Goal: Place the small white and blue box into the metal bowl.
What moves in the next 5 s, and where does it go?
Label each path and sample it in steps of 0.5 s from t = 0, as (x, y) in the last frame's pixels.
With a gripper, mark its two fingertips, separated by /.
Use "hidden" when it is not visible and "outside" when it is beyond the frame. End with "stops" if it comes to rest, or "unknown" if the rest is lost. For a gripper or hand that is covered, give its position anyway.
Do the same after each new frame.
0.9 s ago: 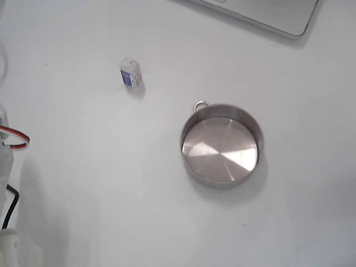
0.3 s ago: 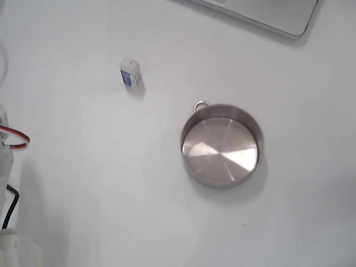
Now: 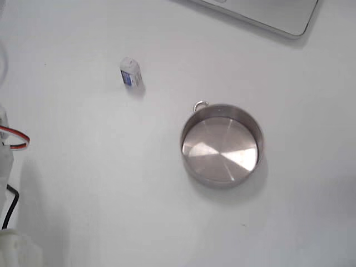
white robot gripper: outside outside outside outside (46, 88)/(54, 91) (75, 56)/(82, 59) (95, 52)/(105, 55) (104, 69)/(133, 77) (107, 78)/(152, 91) (109, 69)/(158, 82) (112, 61)/(161, 74)

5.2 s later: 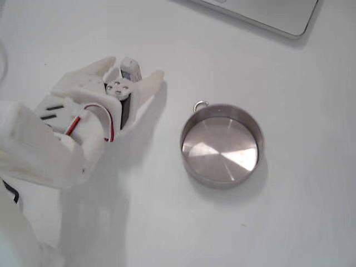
small white and blue box: (131, 74) (131, 74) (130, 72) (148, 79) (193, 104) (224, 133) (210, 162) stops
white robot gripper: (114, 58)/(162, 72) (119, 58)/(152, 67) (127, 57)/(144, 63) (148, 63)/(165, 70) (199, 87)/(214, 96) (234, 100)/(249, 114) (158, 59)/(173, 68) (43, 22)/(53, 18) (4, 37)/(10, 35) (7, 70)/(13, 69) (9, 103)/(17, 103)

